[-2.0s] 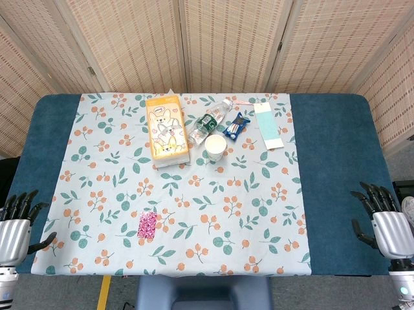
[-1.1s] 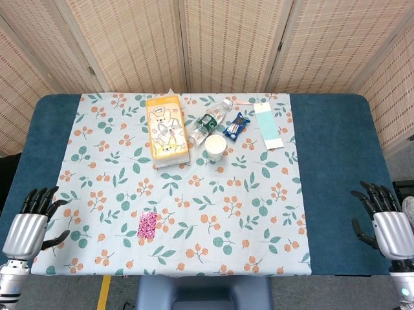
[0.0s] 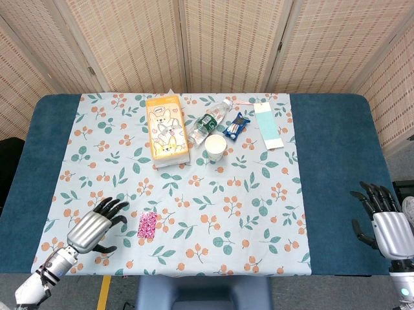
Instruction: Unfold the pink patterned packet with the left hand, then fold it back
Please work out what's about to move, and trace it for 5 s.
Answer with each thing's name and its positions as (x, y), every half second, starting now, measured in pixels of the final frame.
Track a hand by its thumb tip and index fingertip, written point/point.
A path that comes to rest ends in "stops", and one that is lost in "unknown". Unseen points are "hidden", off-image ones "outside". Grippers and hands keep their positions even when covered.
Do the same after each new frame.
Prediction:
pink patterned card: (147, 225) (147, 225) (147, 225) (147, 225) (141, 224) (140, 224) (140, 224) (140, 224) (127, 224) (120, 224) (120, 224)
pink patterned card: hidden hidden hidden hidden (146, 225) (146, 225) (146, 225) (146, 225) (136, 225) stops
left robot hand: (116, 247)/(126, 222) (137, 249)/(140, 222) (153, 247)/(152, 222) (155, 246)/(151, 221) (140, 243)/(136, 219) (139, 240)/(134, 216) (157, 245)/(153, 220) (155, 246)/(150, 221) (139, 244)/(133, 220) (127, 242)/(121, 218) (134, 246)/(128, 221)

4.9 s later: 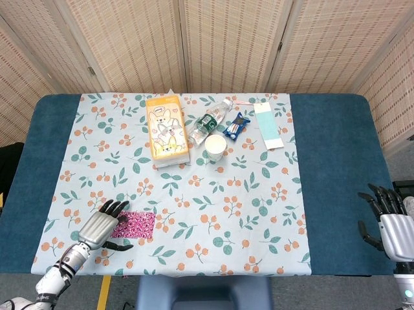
pink patterned card: (120, 224) (120, 224) (110, 223) (106, 221) stops
pink patterned card: (134, 225) (134, 225) (134, 225) (134, 225) (134, 225) (134, 225) (131, 224) (124, 224) stops
left robot hand: (133, 245)/(127, 220) (138, 248)/(131, 223) (126, 246)/(119, 222) (124, 244)/(116, 221) (140, 246)/(133, 221) (148, 248)/(142, 223) (146, 248)/(140, 223) (139, 248)/(133, 223) (139, 243)/(142, 212) (139, 242)/(146, 210) (144, 241)/(149, 212)
right robot hand: (360, 221)/(358, 194) (360, 221)/(358, 194) (358, 220)/(356, 193) (359, 221)/(357, 193) (361, 222)/(360, 194) (363, 223)/(362, 195) (364, 223)/(362, 195) (363, 222)/(362, 195) (364, 223)/(364, 196) (366, 223)/(365, 196) (368, 224)/(367, 196)

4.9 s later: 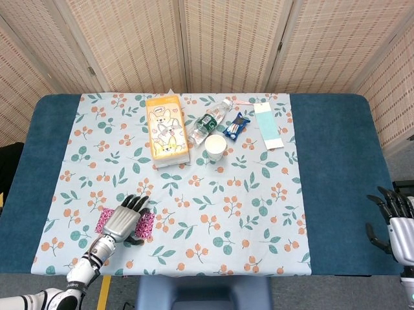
pink patterned card: (124, 224) (124, 224) (124, 224) (122, 224) (113, 222) (105, 221) (105, 221) (105, 221) hidden hidden (105, 221)
pink patterned card: (145, 225) (144, 225) (141, 225) (133, 224) (124, 224) stops
left robot hand: (144, 242)/(149, 212) (144, 241)/(148, 211) (141, 239)/(145, 211) (130, 237)/(136, 210) (112, 234)/(119, 207) (99, 233)/(104, 206) (99, 234)/(105, 206) (99, 236)/(105, 204) (115, 239)/(121, 208) (122, 239)/(127, 209) (121, 238)/(125, 209)

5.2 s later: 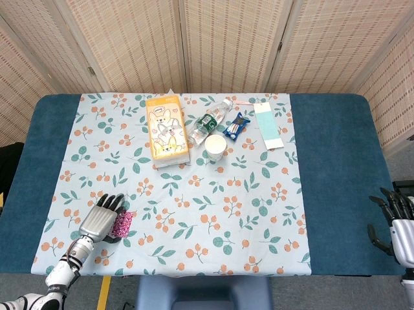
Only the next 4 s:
pink patterned card: (122, 224) (121, 224) (112, 221) (106, 221) stops
left robot hand: (120, 238)/(124, 209) (120, 238)/(122, 209) (109, 234)/(113, 206) (101, 232)/(105, 204) (99, 233)/(103, 204) (97, 231)/(103, 200) (86, 222)/(82, 189) (59, 224)/(48, 191) (56, 235)/(45, 201)

